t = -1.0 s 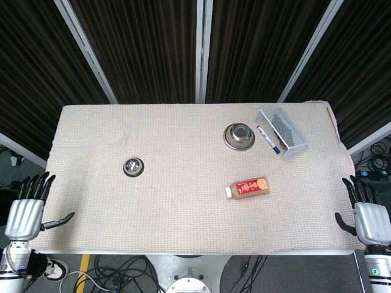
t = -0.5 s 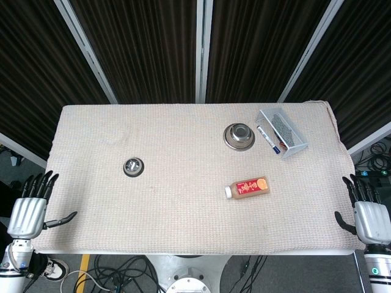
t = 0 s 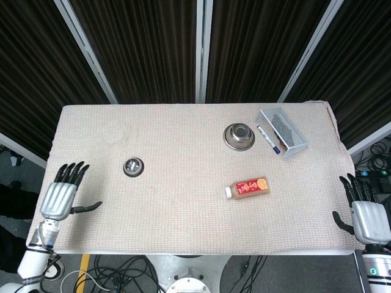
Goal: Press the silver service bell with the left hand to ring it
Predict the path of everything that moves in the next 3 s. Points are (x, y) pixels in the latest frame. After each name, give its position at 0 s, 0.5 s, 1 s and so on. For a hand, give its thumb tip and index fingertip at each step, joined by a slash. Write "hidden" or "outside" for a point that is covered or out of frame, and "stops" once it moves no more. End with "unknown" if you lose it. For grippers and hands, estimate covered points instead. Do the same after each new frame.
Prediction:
left robot hand: (101, 203)/(89, 165) (133, 197)/(125, 162) (144, 195)/(138, 162) (146, 193)/(138, 161) (147, 190)/(139, 158) (147, 191)/(139, 160) (135, 186)/(123, 153)
right robot hand: (334, 212)/(341, 177) (338, 213)/(345, 178) (340, 213)/(347, 178) stops

